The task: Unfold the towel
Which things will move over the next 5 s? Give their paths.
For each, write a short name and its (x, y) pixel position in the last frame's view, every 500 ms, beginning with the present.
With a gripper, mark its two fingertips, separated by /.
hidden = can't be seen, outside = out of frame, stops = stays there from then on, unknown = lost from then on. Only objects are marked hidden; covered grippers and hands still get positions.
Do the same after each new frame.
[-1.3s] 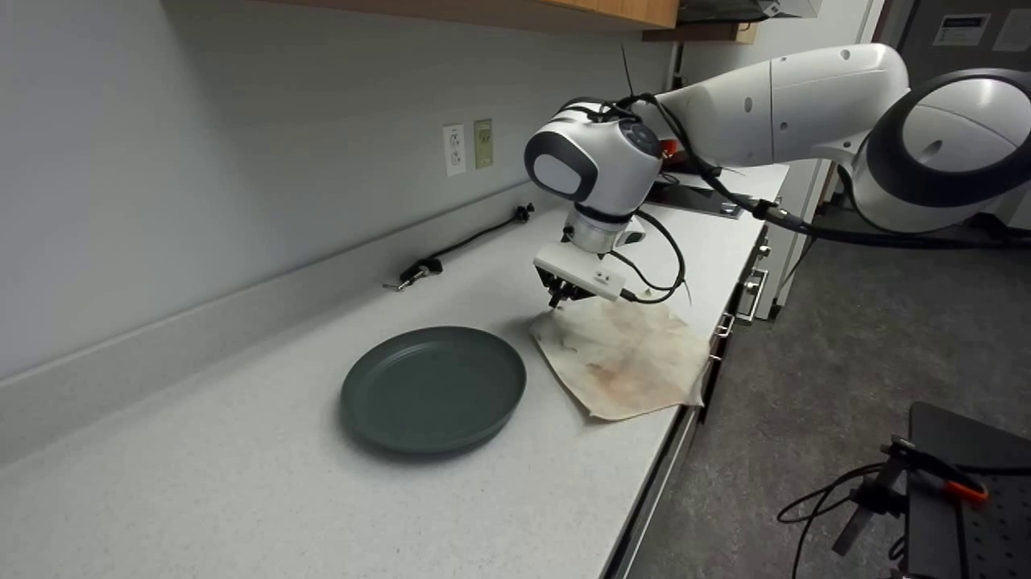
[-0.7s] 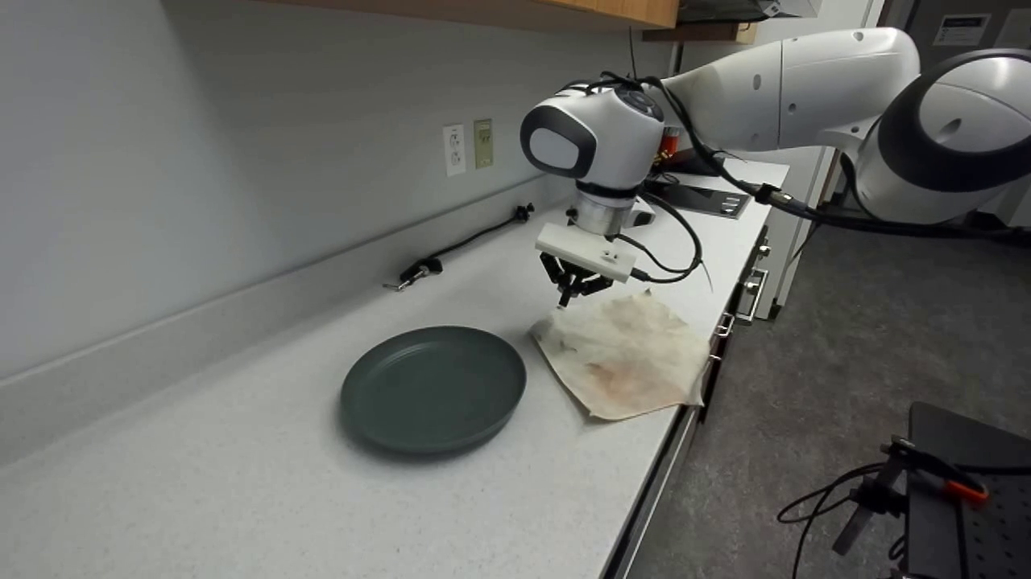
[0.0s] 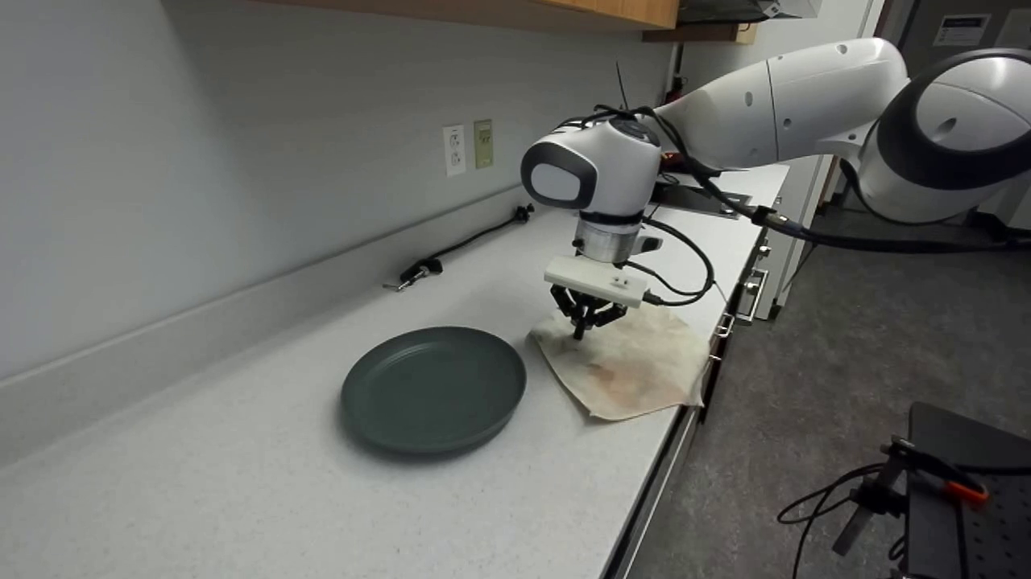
gripper: (581, 337)/(581, 336) (599, 338)/(598, 338) (597, 338)/(596, 338) (586, 331)/(585, 330) (579, 322)/(578, 322) (564, 308)/(564, 308) (580, 310)/(580, 310) (601, 309)/(601, 309) (622, 329)/(621, 329) (672, 340)/(671, 340) (731, 363)/(713, 358)

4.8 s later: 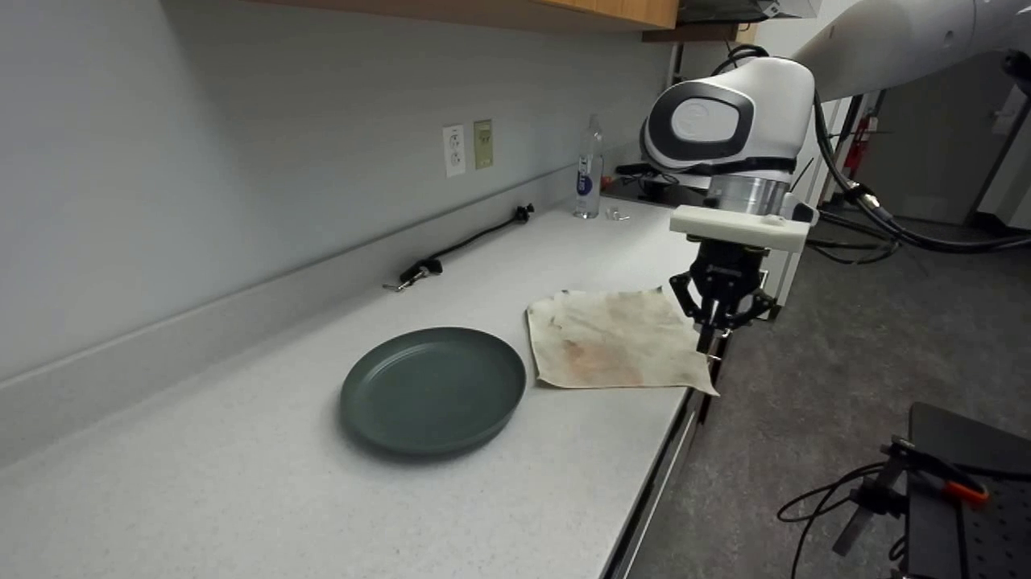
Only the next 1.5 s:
gripper: (704, 351)/(702, 350) (737, 366)/(716, 360) (722, 362)/(709, 358) (677, 331)/(677, 331)

